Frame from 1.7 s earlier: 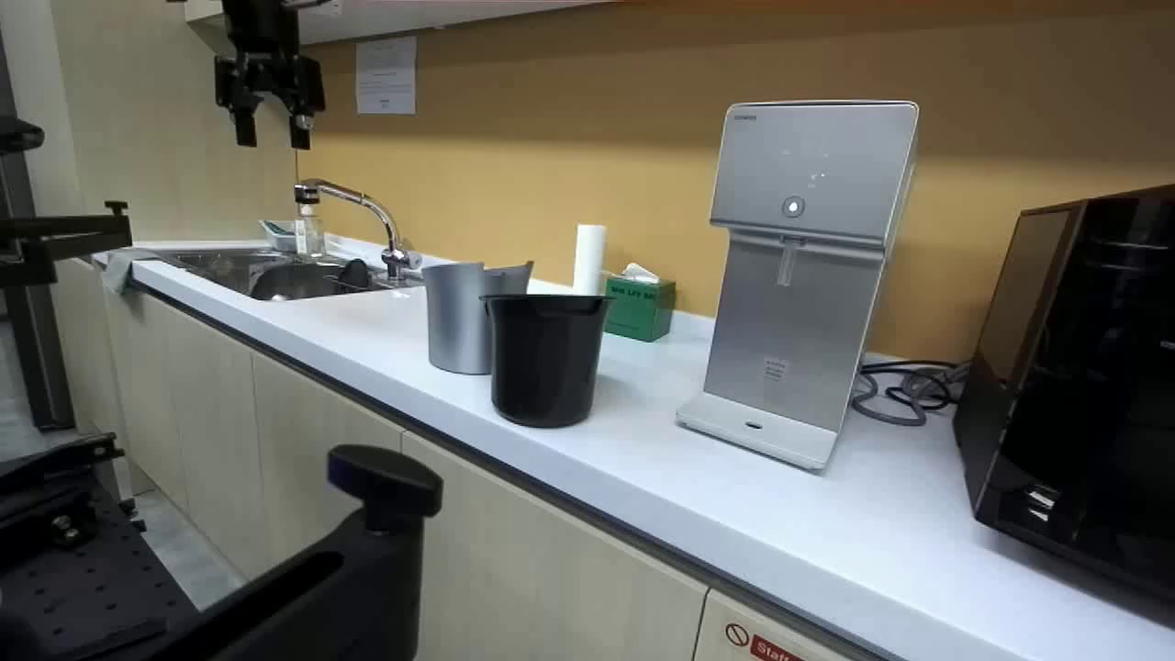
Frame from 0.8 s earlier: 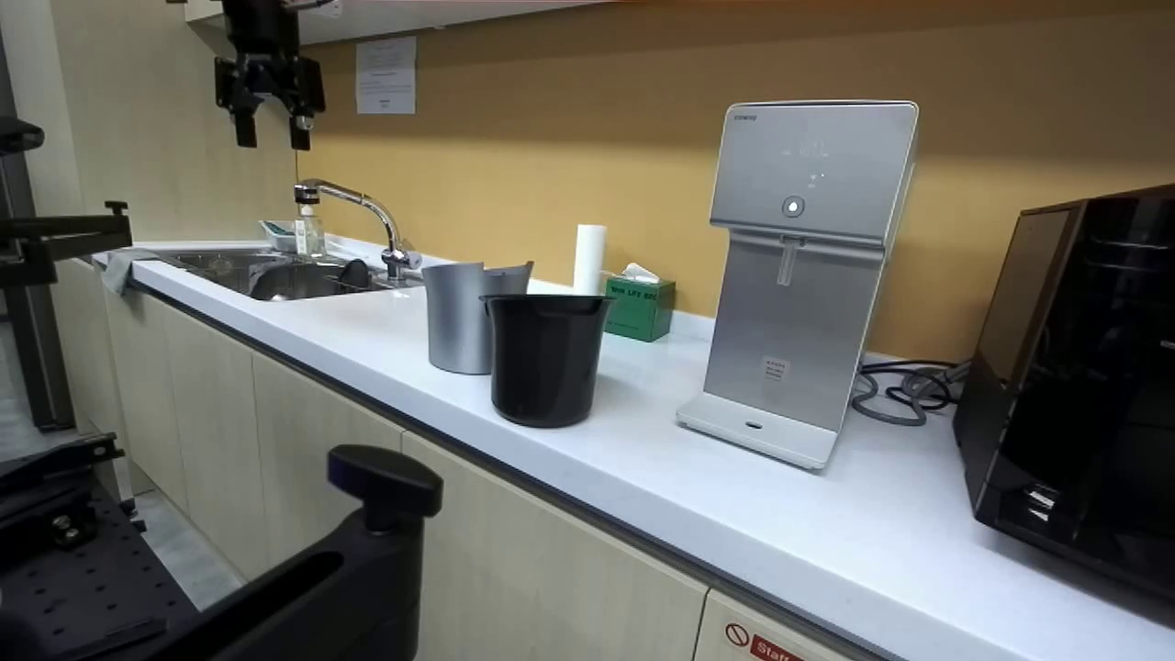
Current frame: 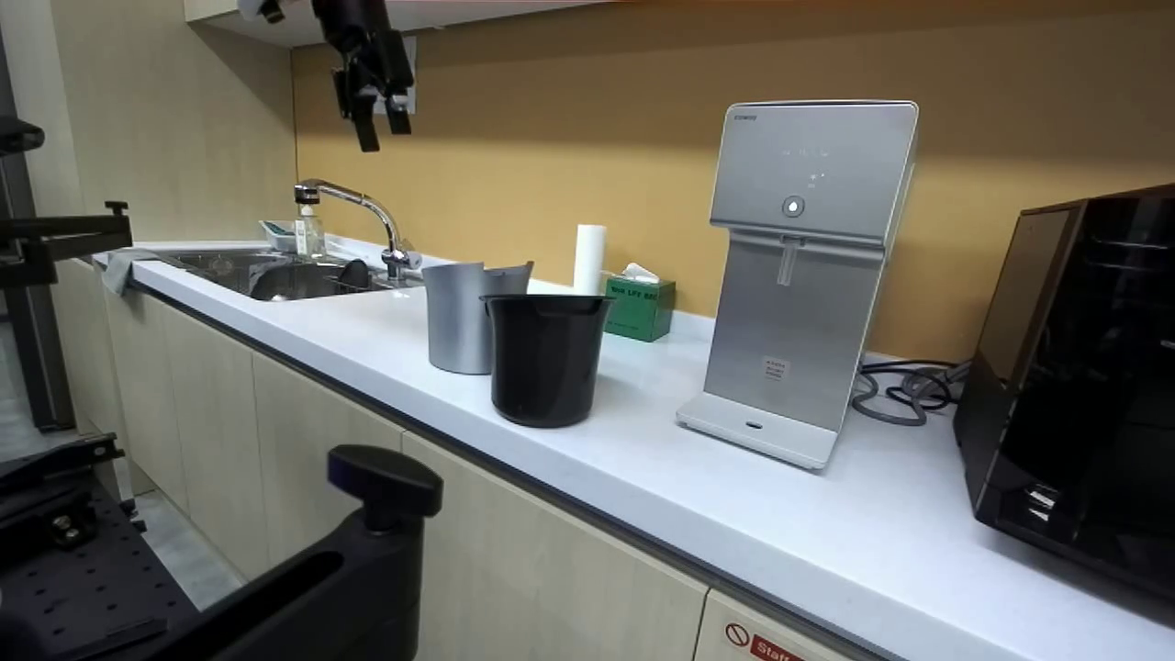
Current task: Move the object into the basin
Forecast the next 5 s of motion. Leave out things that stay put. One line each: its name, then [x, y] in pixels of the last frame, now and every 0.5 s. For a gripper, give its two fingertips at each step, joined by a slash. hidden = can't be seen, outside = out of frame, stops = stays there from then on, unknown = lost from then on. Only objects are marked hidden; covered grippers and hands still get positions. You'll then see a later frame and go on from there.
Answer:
gripper: [402, 134]/[372, 150] [416, 150]/[399, 157] [437, 149]/[430, 160] [479, 177]/[491, 189] [503, 205]/[522, 215] [517, 218]/[531, 229] [523, 232]/[513, 244] [546, 257]/[520, 267] [559, 278]/[532, 284] [569, 300]/[546, 300] [570, 320]/[552, 317]

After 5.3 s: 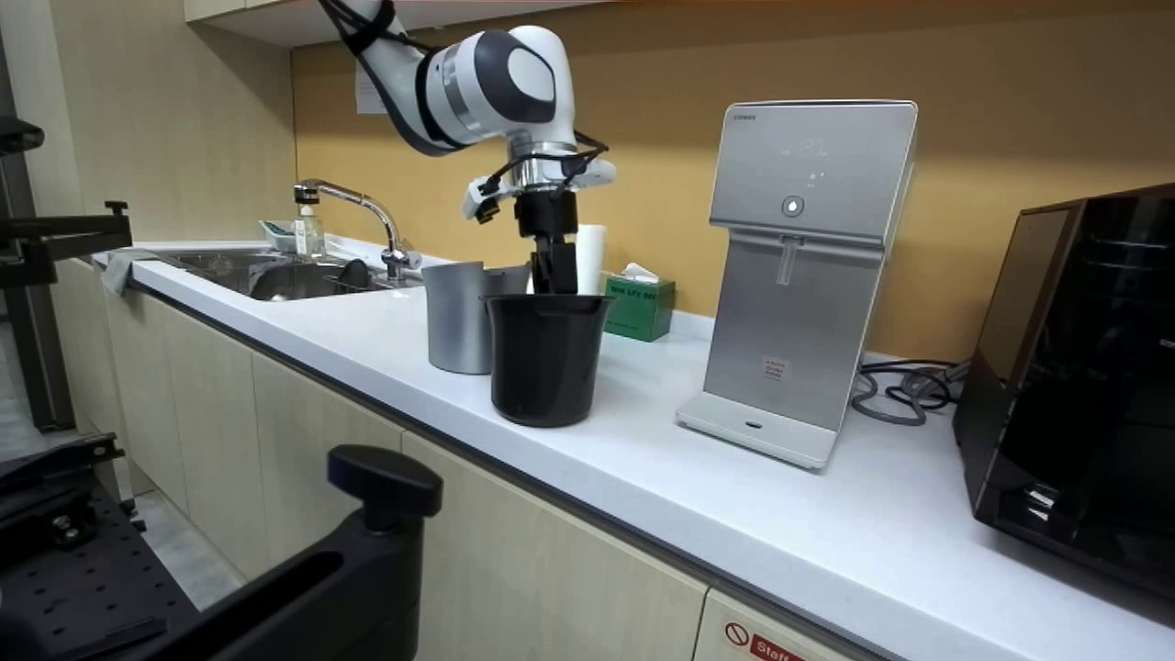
black plastic bucket: [545, 358] [546, 350] [547, 312] [540, 217] [514, 152] [485, 178] [479, 209] [480, 227] [484, 242] [486, 255] [488, 271]
gripper: [566, 332]/[552, 327] [556, 336]/[551, 333] [552, 323]/[552, 322] [548, 243]/[548, 243] [520, 176]/[520, 176] [479, 186]/[479, 186] [472, 215]/[472, 215] [476, 230]/[476, 230] [486, 247]/[486, 247] [493, 261]/[493, 261] [495, 267]/[493, 266]

